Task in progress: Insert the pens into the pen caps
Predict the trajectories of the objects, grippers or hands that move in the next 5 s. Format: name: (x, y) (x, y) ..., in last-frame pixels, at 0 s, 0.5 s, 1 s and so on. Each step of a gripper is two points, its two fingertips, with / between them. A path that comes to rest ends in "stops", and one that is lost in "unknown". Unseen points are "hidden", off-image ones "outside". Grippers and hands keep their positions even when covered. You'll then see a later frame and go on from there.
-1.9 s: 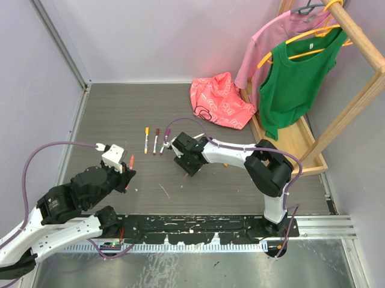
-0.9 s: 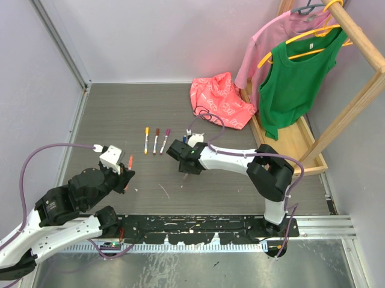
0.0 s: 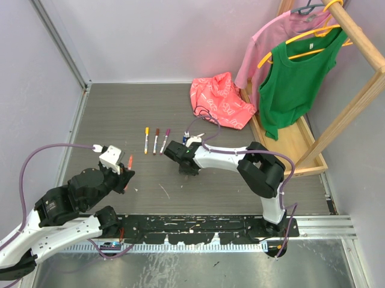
orange pen: (128, 172) (128, 172) (128, 172) (128, 172) (128, 172) (129, 172) (136, 170) (164, 169) (174, 168) stops
clear pen cap: (187, 177) (189, 177) (191, 176) (192, 176) hidden hidden hidden (188, 140) (183, 140) (180, 143) (178, 145)
robot's left gripper: (132, 170)/(133, 171) (132, 170)/(133, 171) (132, 170)/(133, 171) (132, 170)/(133, 171) (132, 170)/(133, 171) (133, 170)/(134, 171) (141, 168)/(142, 169) (171, 168)/(171, 168) (179, 167)/(180, 168) stops
robot's right gripper: (187, 173)/(190, 173) (188, 173)/(190, 172) (187, 174)/(191, 172) (188, 178)/(193, 176) (189, 178)/(192, 177) (191, 172)/(192, 171) (192, 139)/(194, 138) (188, 142)/(189, 141) (182, 141)/(183, 140) (179, 144)/(180, 143) (177, 147)/(178, 146)

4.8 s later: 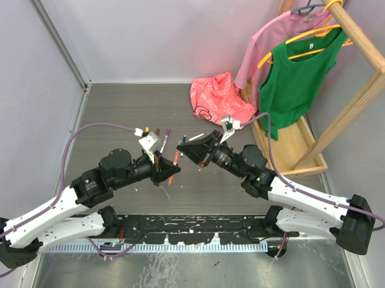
robot's left gripper: (179, 167)/(179, 167) (178, 166)/(178, 167) (176, 167)/(176, 168) (175, 168)/(176, 169) (178, 162)/(178, 163) (178, 161)/(178, 161) (183, 166)/(184, 166) (184, 166)/(184, 167) (184, 166)/(184, 166) (185, 161)/(185, 162) (184, 162)/(184, 163)
robot's right gripper: (178, 145)/(179, 144) (176, 149)/(176, 148) (174, 151)/(174, 150) (173, 152)/(174, 151) (173, 159)/(174, 156) (182, 153)/(186, 146) (179, 138)/(185, 133) (177, 145)/(181, 141) (177, 145)/(178, 144) (178, 142)/(179, 141) (177, 145)/(178, 144)

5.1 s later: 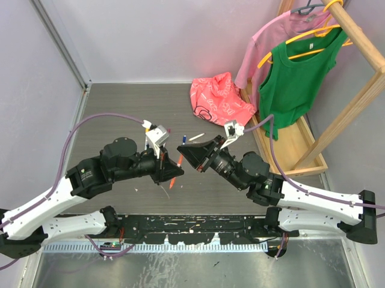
orange pen: (176, 170) (178, 171) (183, 163) (179, 158) (176, 155) (177, 154) (178, 155) (180, 154) (192, 150) (198, 149) (191, 156)
clear pen cap: hidden hidden hidden (180, 138) (177, 135) (177, 134) (177, 134) (178, 134) (185, 133) (187, 137) (178, 158)
robot's left gripper: (181, 167)/(182, 168) (182, 170)/(183, 171) (190, 158)/(191, 159) (185, 157)/(185, 158) (182, 155)/(183, 155) (182, 153)/(183, 153) (184, 154)/(184, 155) (185, 154)/(185, 155) (180, 153)/(185, 159) (156, 152)/(162, 158) (155, 150)/(162, 156)
robot's right gripper: (176, 150)/(177, 150) (178, 152)/(179, 152) (183, 139)/(187, 136) (201, 143)/(208, 138) (184, 171)/(190, 164) (175, 167)/(180, 162) (173, 166)/(177, 162) (175, 162)/(177, 160) (187, 150)/(189, 149) (201, 149)/(202, 147) (198, 155)/(198, 153)

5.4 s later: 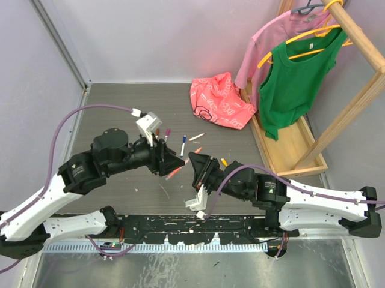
orange pen: (185, 163) (184, 163) (184, 163) (177, 161) (165, 157) (158, 158) (149, 161) (146, 163) stops
clear pen cap: (169, 176) (169, 177) (168, 178) hidden hidden hidden (134, 183) stops
robot's left gripper: (176, 155)/(184, 162) (178, 160)/(186, 167) (184, 166)/(186, 167) (184, 166)/(185, 167) (169, 160)/(170, 161) (159, 160)/(161, 161) (153, 164)/(154, 164) (149, 166)/(150, 166) stops
robot's right gripper: (189, 156)/(189, 154) (188, 156)/(187, 155) (188, 156)/(187, 155) (190, 159)/(185, 153) (196, 164)/(195, 152) (198, 149)/(207, 138) (193, 139)/(206, 131) (192, 143)/(201, 137) (192, 144)/(200, 138) (193, 146)/(198, 141) (196, 145)/(197, 144)

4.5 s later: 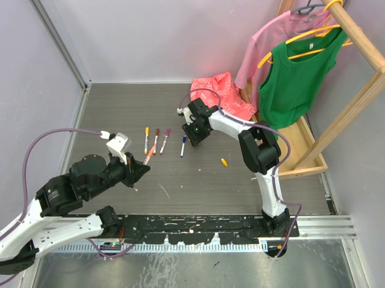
orange pen: (146, 163) (146, 163) (146, 163) (147, 163) (147, 163) (147, 163) (147, 163) (146, 163) (154, 161) (162, 160) (168, 158)
clear pen cap: (132, 185) (132, 185) (132, 185) (134, 185) (134, 185) (134, 185) (134, 185) (134, 185) (142, 182) (151, 180) (157, 178)
robot's left gripper: (148, 166)/(149, 166) (149, 166)/(149, 166) (148, 166)/(149, 166) (150, 165)/(151, 166) (150, 165)/(151, 166) (150, 165)/(151, 166) (151, 165)/(152, 166) (149, 165)/(150, 166) (150, 165)/(151, 165) (161, 161)/(162, 162) (173, 159)/(174, 160)
robot's right gripper: (193, 146)/(198, 141) (196, 145)/(197, 144) (200, 155)/(202, 154) (208, 181)/(211, 180) (208, 185)/(213, 183) (206, 184)/(211, 182) (205, 184)/(210, 182) (206, 184)/(208, 183) (202, 157)/(204, 156) (198, 128)/(200, 128) (185, 121)/(186, 120)

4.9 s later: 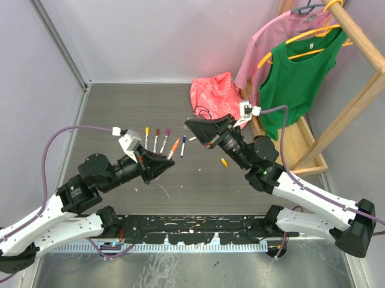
orange pen: (168, 158) (167, 157) (167, 157) (167, 157) (167, 157) (165, 156) (164, 156) (163, 155) (161, 158) (160, 152) (161, 153)
clear pen cap: (186, 125) (181, 126) (178, 129) (177, 130) (176, 131) (174, 132) (172, 133) (170, 133) (169, 138) (166, 131) hidden
robot's left gripper: (173, 159)/(174, 160) (172, 159)/(173, 160) (172, 158)/(173, 159) (172, 158)/(173, 159) (172, 157)/(172, 158) (171, 157)/(172, 158) (169, 155)/(170, 156) (168, 155)/(169, 156) (167, 156)/(167, 157) (165, 152)/(166, 153) (169, 154)/(170, 155)
robot's right gripper: (187, 120)/(188, 120) (182, 123)/(182, 122) (178, 125)/(179, 125) (177, 127)/(178, 126) (176, 129)/(177, 128) (174, 130)/(174, 129) (171, 131)/(172, 130) (169, 133)/(170, 132) (168, 137)/(168, 136) (167, 152)/(170, 146) (169, 127)/(175, 122)

